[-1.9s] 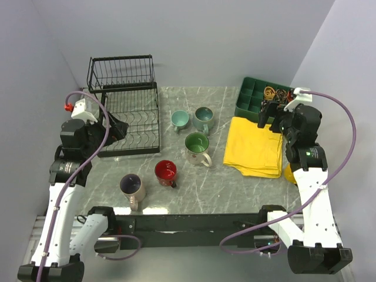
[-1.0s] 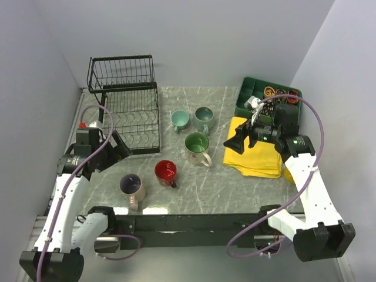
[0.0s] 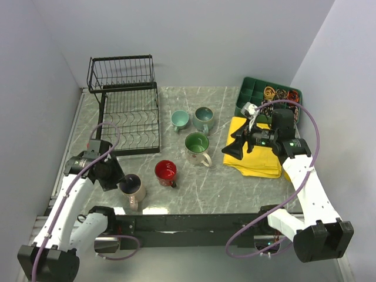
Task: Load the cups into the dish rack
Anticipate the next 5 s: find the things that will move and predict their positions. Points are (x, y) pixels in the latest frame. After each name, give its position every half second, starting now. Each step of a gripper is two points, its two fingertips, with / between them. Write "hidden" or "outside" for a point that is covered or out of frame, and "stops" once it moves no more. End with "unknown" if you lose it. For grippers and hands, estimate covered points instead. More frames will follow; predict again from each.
pale pink mug: (133, 189) (135, 188) (132, 181) (159, 138) (189, 126) (202, 119) (204, 118) (211, 113) (218, 95) (216, 82) (211, 85)
robot's left gripper: (117, 187)/(126, 182) (122, 189)/(128, 186) (121, 185)/(122, 185) (142, 141)/(143, 141) (185, 123)/(186, 123) (190, 119)/(191, 119) (194, 116)/(196, 116) (188, 108)/(203, 103) (188, 116)/(194, 111) (211, 113)/(208, 110) (216, 104)/(212, 102)
robot's right gripper: (222, 150)/(230, 136) (222, 151)/(230, 137) (220, 154)/(226, 140) (202, 135)/(211, 119) (199, 119)/(217, 110) (201, 113)/(214, 109) (210, 113)/(213, 112) (219, 111)/(222, 110) (229, 77)/(231, 76) (223, 69)/(224, 68) (217, 74)/(218, 73)

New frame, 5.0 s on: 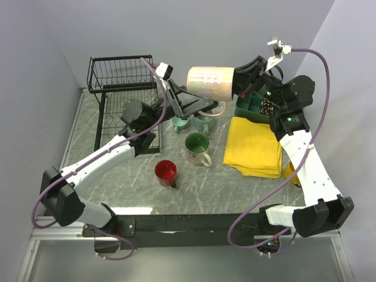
pale pink mug: (210, 85) (210, 83) (215, 73) (214, 76) (210, 83) (169, 83) (135, 108) (121, 122) (114, 120) (113, 115) (112, 109)
robot's left gripper: (218, 103)/(213, 100) (222, 100)/(219, 96) (226, 94)/(224, 93) (226, 96)/(226, 96) (216, 105)/(216, 104) (180, 103)/(179, 102) (146, 124)/(148, 123) (131, 132)/(133, 130) (121, 129)/(123, 127) (117, 125)/(120, 123) (117, 121)/(120, 119)
robot's right gripper: (217, 74)/(217, 72) (216, 71)/(217, 69) (221, 64)/(222, 63) (221, 65)/(222, 64) (211, 83)/(219, 71) (211, 107)/(217, 88) (223, 147)/(230, 129) (229, 154)/(238, 139) (234, 152)/(243, 137) (238, 149)/(249, 136) (240, 149)/(251, 136)

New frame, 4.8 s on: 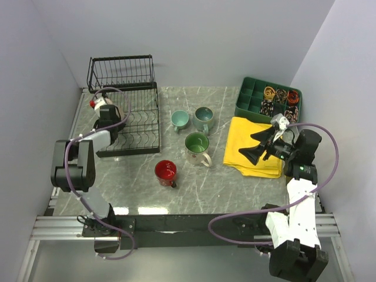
robot's left gripper: (117, 124)/(120, 122) (117, 118)/(120, 117) (116, 117)/(119, 115) (113, 119)/(123, 113) (113, 124)/(127, 117) (108, 129)/(124, 121) (126, 144)/(140, 136) (147, 177)/(158, 170) (151, 179)/(162, 174) (153, 173)/(162, 170) (151, 170)/(166, 166)
robot's right gripper: (239, 148)/(250, 135) (240, 149)/(252, 136) (241, 149)/(252, 136) (242, 149)/(253, 135) (242, 148)/(253, 135) (243, 148)/(254, 134) (243, 150)/(254, 136) (222, 163)/(227, 145) (220, 166)/(224, 147) (210, 172)/(212, 152) (201, 178)/(190, 157)

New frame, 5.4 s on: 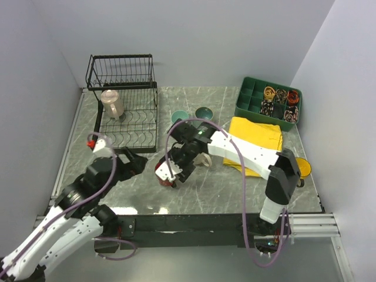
red mug: (166, 173) (166, 173) (166, 173) (166, 151) (174, 124) (199, 115) (194, 121) (193, 125) (190, 126) (170, 120) (136, 114)
robot's left gripper: (129, 165)/(146, 158) (123, 166)/(140, 159) (121, 165)/(135, 158) (124, 161)/(135, 155) (135, 145)/(138, 146) (183, 137)/(178, 141) (193, 143)/(185, 144) (193, 146)/(188, 147) (193, 147)/(193, 147) (173, 137)/(173, 136) (142, 129)/(144, 128)
robot's right gripper: (180, 176)/(168, 165) (177, 176)/(168, 169) (175, 177)/(171, 175) (173, 174)/(172, 174) (181, 128)/(181, 127) (196, 128)/(196, 126) (189, 132)/(190, 131) (189, 137)/(189, 136) (191, 137)/(191, 136) (195, 152)/(198, 139) (212, 150)/(214, 128)

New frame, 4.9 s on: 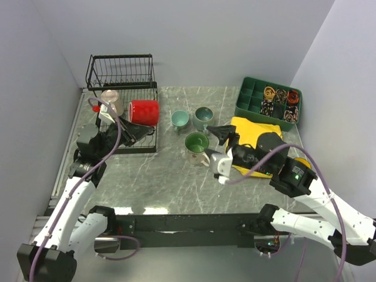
red mug: (144, 113) (117, 118) (107, 123) (106, 122) (109, 117) (110, 113) stops
robot's left gripper: (151, 128)/(151, 127) (121, 131)/(123, 130) (110, 135)/(112, 134) (109, 134)/(111, 132) (111, 131)/(113, 129) (110, 126)/(114, 125) (103, 127)/(114, 122) (99, 129)/(114, 121) (99, 134)/(117, 126) (114, 143)/(130, 138) (121, 145)/(135, 140)
robot's right gripper: (203, 148)/(206, 127) (223, 156)/(229, 136) (223, 166)/(231, 148) (226, 163)/(234, 145) (227, 162)/(236, 144) (229, 161)/(238, 143) (229, 160)/(239, 142) (231, 159)/(241, 141) (224, 155)/(231, 138) (203, 137)/(211, 123) (196, 141)/(203, 128)

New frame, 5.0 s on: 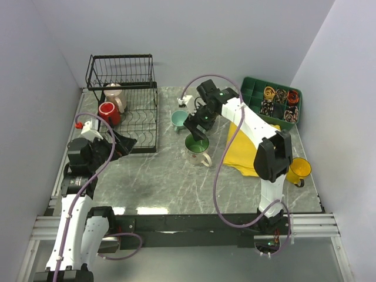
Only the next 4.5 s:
floral mug with green interior: (197, 149) (197, 149) (196, 151) (200, 133) (205, 115) (206, 86) (205, 91) (207, 91) (207, 94) (179, 105)
robot's left gripper: (121, 145)/(135, 140) (125, 146)/(138, 140) (129, 144)/(140, 138) (140, 144)/(145, 138) (162, 139)/(161, 135) (197, 122)/(192, 119) (214, 116)/(209, 111) (218, 113)/(215, 110) (214, 116)/(213, 115) (188, 123)/(187, 122)
robot's right gripper: (196, 140)/(203, 127) (196, 143)/(199, 136) (197, 143)/(198, 141) (199, 147)/(199, 146) (211, 103)/(212, 102) (215, 77)/(216, 76) (213, 83)/(214, 82) (217, 82)/(217, 81) (213, 95)/(220, 86) (216, 123)/(224, 106)

